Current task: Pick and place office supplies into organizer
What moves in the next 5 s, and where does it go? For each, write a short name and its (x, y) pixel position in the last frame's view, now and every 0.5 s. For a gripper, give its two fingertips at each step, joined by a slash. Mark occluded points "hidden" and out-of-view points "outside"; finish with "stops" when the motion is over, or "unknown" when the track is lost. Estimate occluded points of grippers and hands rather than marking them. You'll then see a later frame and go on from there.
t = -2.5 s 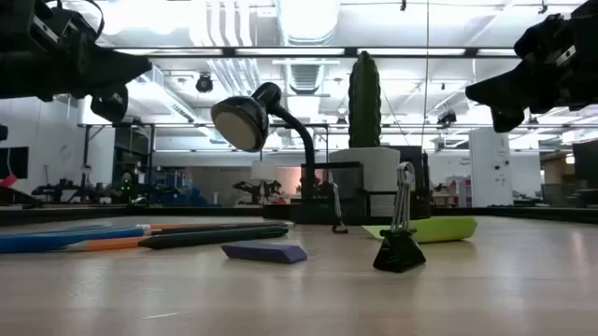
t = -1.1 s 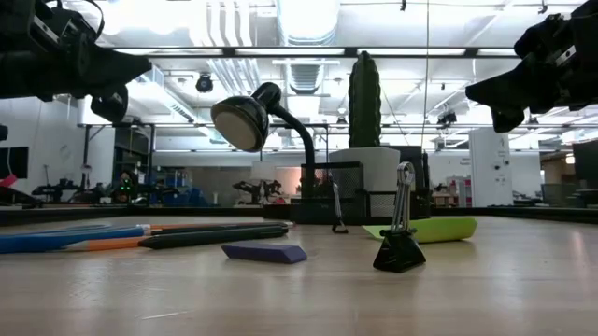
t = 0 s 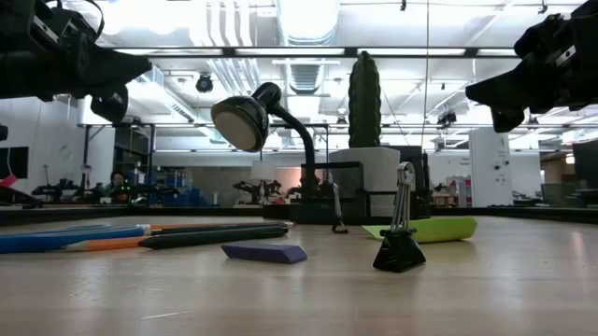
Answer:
robot's left gripper: (142, 67)/(142, 67) (142, 67)/(142, 67) (142, 67)/(142, 67) (142, 67)/(142, 67) (147, 73)/(147, 73) (149, 75)/(149, 75) (146, 45)/(146, 45) (143, 31)/(143, 31) (146, 35)/(146, 35) (154, 46)/(151, 34) (157, 22)/(152, 5)
robot's right gripper: (464, 92)/(464, 93) (464, 93)/(464, 93) (464, 93)/(464, 93) (464, 93)/(464, 93) (464, 92)/(464, 93) (464, 92)/(464, 92) (464, 91)/(463, 91) (464, 93)/(464, 93) (454, 88)/(454, 89) (455, 58)/(454, 67) (449, 0)/(443, 20)

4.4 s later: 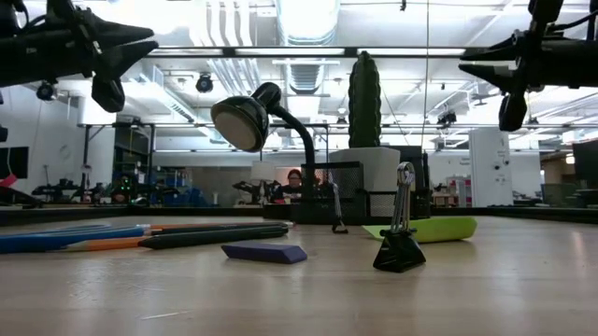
robot's left gripper: (153, 46)/(150, 38) (156, 22)/(150, 5) (157, 18)/(151, 1) (164, 32)/(160, 15) (165, 35)/(161, 18) (166, 40)/(162, 24) (167, 45)/(164, 29) stops
robot's right gripper: (456, 61)/(455, 66) (460, 0)/(452, 20) (409, 5)/(410, 22) (387, 3)/(391, 25) outside/(359, 21) (334, 37)/(353, 60) (311, 108)/(338, 124) (315, 148)/(343, 159) (315, 187)/(344, 194) (318, 194)/(346, 200) (322, 197)/(350, 203)

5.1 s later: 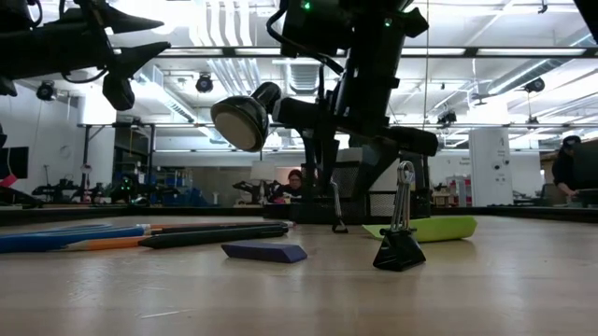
small black binder clip: (339, 210) (339, 210) (339, 210) (338, 211) (337, 211) (329, 187) (320, 163) (321, 161) (325, 163) (329, 173) (335, 189)
robot's right gripper: (322, 197)/(350, 203) (324, 199)/(349, 204) (330, 200)/(342, 203) (334, 202)/(337, 202) (334, 202)/(334, 202) (313, 176)/(313, 176) (316, 150)/(316, 150) (318, 153)/(318, 153) (321, 155)/(321, 155) (320, 161)/(320, 161) (335, 185)/(335, 185)

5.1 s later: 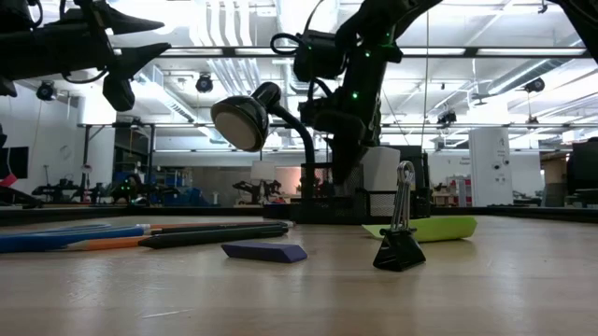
robot's right gripper: (334, 188)/(334, 188) (336, 193)/(336, 193) (332, 193)/(332, 193) (331, 193)/(332, 193) (322, 182)/(326, 182) (319, 145)/(324, 148) (324, 87)/(333, 95) (360, 52)/(374, 64) (441, 24)/(462, 33) outside (422, 62)/(383, 87)

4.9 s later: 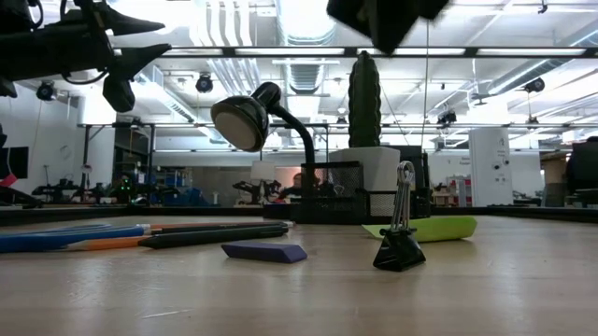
large black binder clip: (400, 228) (400, 228) (400, 228) (400, 228) (400, 228) (400, 228) (403, 228) (418, 224) (427, 195) (354, 146) (323, 146)
robot's right gripper: (417, 31)/(383, 60) (443, 146)/(397, 158) (432, 182)/(385, 185) (421, 210)/(380, 208) (425, 214)/(398, 212) (415, 205)/(396, 204) (411, 199)/(393, 199) (415, 197)/(414, 197) (420, 168)/(419, 168) (349, 131)/(349, 131) (324, 134)/(324, 134)

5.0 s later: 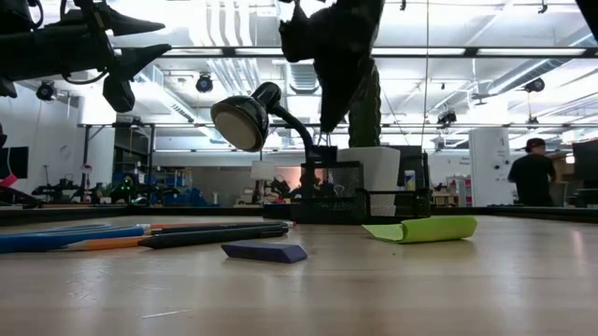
large black binder clip: (323, 146) (331, 159) (338, 172) (343, 186) (345, 197) stops
robot's right gripper: (324, 134)/(324, 134) (327, 146)/(327, 146) (336, 164)/(336, 164) (338, 178)/(338, 178) (344, 187)/(344, 187) (341, 188)/(341, 188) (341, 189)/(341, 189) (340, 188)/(343, 188) (335, 156)/(339, 158) (335, 99)/(337, 104) (370, 67)/(364, 77)

